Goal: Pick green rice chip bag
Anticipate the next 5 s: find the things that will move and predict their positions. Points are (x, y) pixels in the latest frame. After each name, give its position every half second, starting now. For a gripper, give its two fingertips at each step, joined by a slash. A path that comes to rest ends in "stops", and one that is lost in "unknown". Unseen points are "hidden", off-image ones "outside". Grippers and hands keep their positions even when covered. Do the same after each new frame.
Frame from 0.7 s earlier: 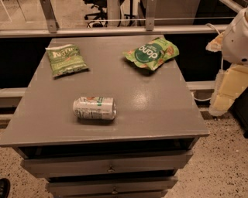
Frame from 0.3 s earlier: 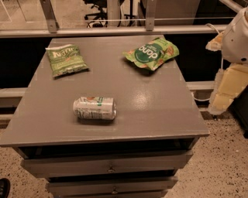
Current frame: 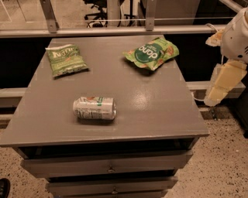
robot gripper: (209, 103)/(207, 42) (192, 85)/(196, 33) (184, 76)/(192, 30) (180, 73)/(191, 30) (176, 70)/(190, 30) (173, 65)/(192, 34) (171, 60)/(191, 36) (166, 58)/(184, 37) (162, 57)/(177, 39) (159, 57)/(171, 42) (160, 52)/(164, 44)

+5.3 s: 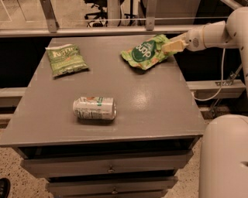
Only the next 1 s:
green rice chip bag: (148, 52) (153, 46) (162, 32)
robot gripper: (163, 48)/(165, 44) (169, 39)/(171, 35) (181, 24)/(182, 20)

